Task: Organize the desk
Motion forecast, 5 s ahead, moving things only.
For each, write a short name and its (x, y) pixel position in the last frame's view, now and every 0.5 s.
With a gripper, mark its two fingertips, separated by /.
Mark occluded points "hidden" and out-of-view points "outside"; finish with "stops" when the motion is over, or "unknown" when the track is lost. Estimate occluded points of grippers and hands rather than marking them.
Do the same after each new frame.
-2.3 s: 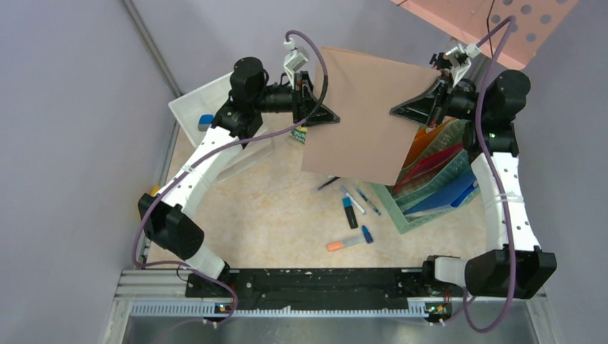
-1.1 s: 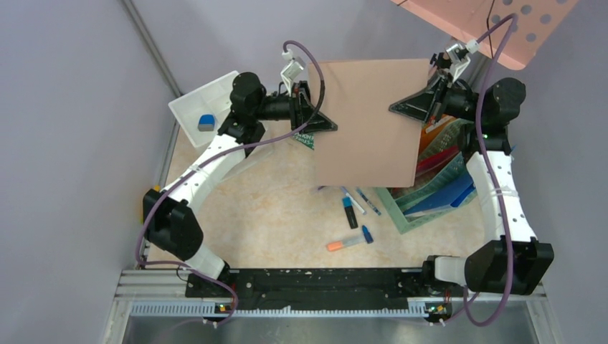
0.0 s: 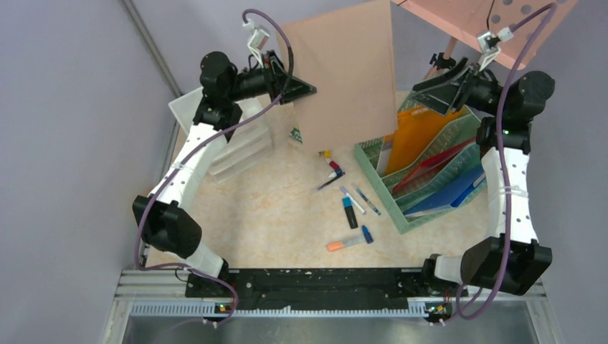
tan folder: (343, 75) (340, 50) (334, 40) (358, 79) (381, 102) (398, 108) (415, 114) (422, 118) (424, 115) (421, 124) (419, 129)
robot's left gripper: (315, 85)/(317, 89) (309, 57)/(311, 62) (310, 53)/(314, 56) (334, 97)/(337, 100) (358, 102)/(360, 108) (370, 110)/(373, 116) (391, 117)/(394, 124) (398, 121)/(402, 127) (401, 118)/(405, 124) (399, 133)/(402, 139) (390, 139)/(397, 152)
robot's right gripper: (411, 95)/(414, 86) (420, 91)/(423, 83) (424, 93)/(427, 88) (437, 92)/(442, 88) (442, 91)/(447, 90) (447, 90)/(452, 91) (447, 91)/(452, 90) (460, 87)/(466, 87) (458, 90)/(464, 90) stops

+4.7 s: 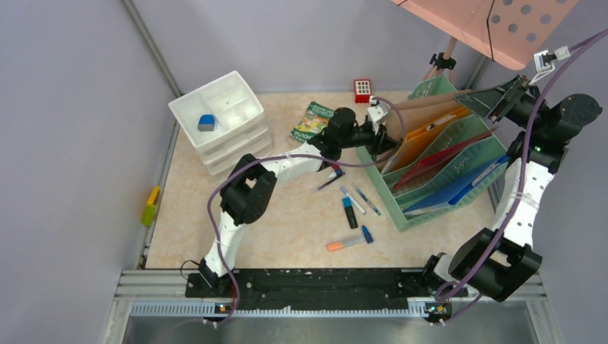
robot's left gripper: (396, 138)/(399, 144) (381, 140)/(391, 157) (352, 131)/(366, 152) (302, 124)/(322, 140) (284, 132)/(305, 142) (279, 137)/(300, 145) (282, 140)/(302, 144) (289, 133)/(310, 136) (288, 119)/(310, 124) (282, 127)/(305, 133) (266, 142)/(290, 149)
robot's right gripper: (456, 95)/(461, 95) (457, 93)/(462, 93) (459, 91)/(476, 91) (441, 105)/(466, 96) (358, 100)/(377, 82) (311, 109)/(332, 95) (317, 108)/(339, 105) (319, 107)/(341, 107) (321, 115)/(343, 113) (322, 121)/(346, 112) (342, 161)/(361, 149)

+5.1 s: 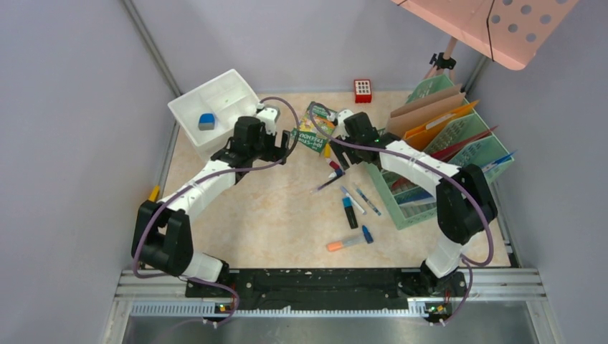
tan folder: (422, 127) (424, 127) (430, 125) (438, 122) (440, 121) (436, 124) stops
green file rack: (437, 155) (438, 154) (443, 153) (449, 152) stops
orange folder: (430, 136) (432, 135) (438, 135) (447, 133) stops
red folder: (444, 158) (446, 157) (452, 157) (465, 156) stops
blue folder: (460, 182) (462, 181) (473, 178) (488, 173) stops
robot's left gripper: (264, 144)/(288, 151) (262, 144)/(286, 152) (263, 140)/(287, 148) (265, 141)/(288, 149) (272, 129)/(295, 137) (283, 127)/(305, 132) (287, 117)/(309, 119) (290, 129)/(311, 129) (299, 132)/(315, 131) (299, 132)/(306, 131) (302, 129)/(304, 128)
robot's right gripper: (343, 161)/(362, 149) (356, 184)/(370, 171) (378, 203)/(390, 189) (405, 211)/(417, 196) (368, 184)/(381, 166) (337, 149)/(357, 138) (332, 138)/(351, 136) (324, 134)/(341, 136) (321, 129)/(334, 134) stops

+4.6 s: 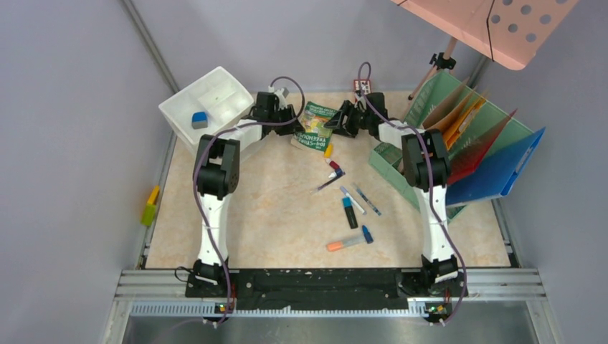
green paperback book: (315, 126) (316, 125) (318, 123) (319, 121) (320, 116) (325, 106) (328, 102) (325, 138) (323, 167) (307, 172) (275, 180)
robot's left gripper: (300, 132)/(305, 131) (302, 128)/(304, 127) (305, 124)/(308, 123) (305, 121)/(307, 120) (304, 118)/(306, 117) (298, 106)/(305, 105) (275, 91)/(295, 97) (284, 104)/(295, 130) (306, 135)/(308, 162) (318, 151)/(319, 163) (296, 138)/(298, 144)
robot's right gripper: (323, 128)/(332, 133) (322, 127)/(333, 133) (323, 128)/(335, 134) (323, 129)/(332, 136) (322, 128)/(323, 131) (326, 112)/(327, 114) (335, 115)/(337, 114) (331, 160)/(332, 156) (335, 175)/(335, 170) (336, 177)/(336, 173) (343, 170)/(348, 148)

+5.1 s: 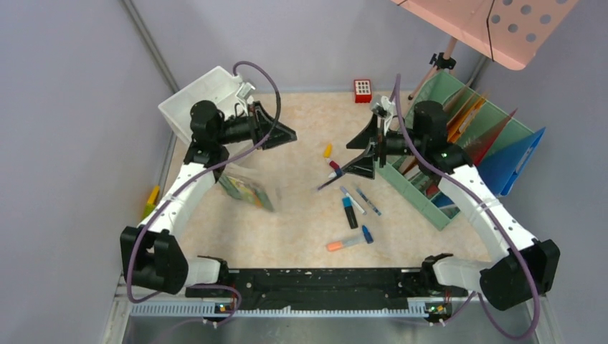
green paperback book: (245, 188) (237, 197) (234, 200) (234, 200) (234, 200) (237, 202) (246, 203) (262, 181) (281, 143) (281, 137) (283, 136)
robot's left gripper: (296, 133)/(297, 136) (278, 133)/(284, 141) (220, 198)/(235, 212) (198, 224)/(214, 234) (199, 219)/(215, 229) (204, 204)/(218, 216) (205, 206)/(220, 218) (213, 193)/(229, 204) (232, 161)/(249, 164) (260, 138)/(272, 135) (272, 133)/(279, 129)
robot's right gripper: (342, 168)/(346, 146) (335, 171)/(341, 153) (288, 187)/(297, 172) (257, 188)/(268, 178) (247, 199)/(256, 191) (242, 203)/(250, 199) (253, 205)/(254, 204) (275, 186)/(276, 186) (296, 150)/(297, 150) stops

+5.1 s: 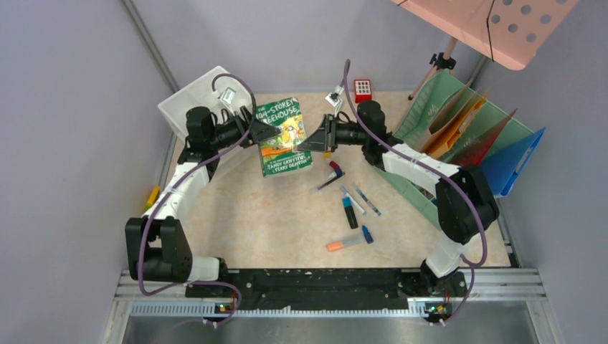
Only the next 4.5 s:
green paperback book: (283, 136) (302, 115) (321, 94) (352, 82) (395, 98) (412, 113) (412, 115) (410, 120) (404, 132) (404, 136)
robot's left gripper: (273, 133)/(280, 130) (280, 132)/(282, 131) (294, 94)/(297, 94) (346, 72)/(349, 75) (398, 93)/(401, 98) (410, 105)/(414, 109) (413, 108)/(417, 112) (413, 115)/(417, 119) (409, 127)/(413, 131) (404, 126)/(416, 138)
robot's right gripper: (299, 147)/(300, 146) (302, 147)/(303, 146) (337, 100)/(354, 87) (389, 82)/(415, 69) (414, 86)/(440, 79) (423, 90)/(447, 84) (423, 93)/(446, 89) (423, 99)/(443, 97) (423, 103)/(442, 102) (423, 106)/(441, 105)

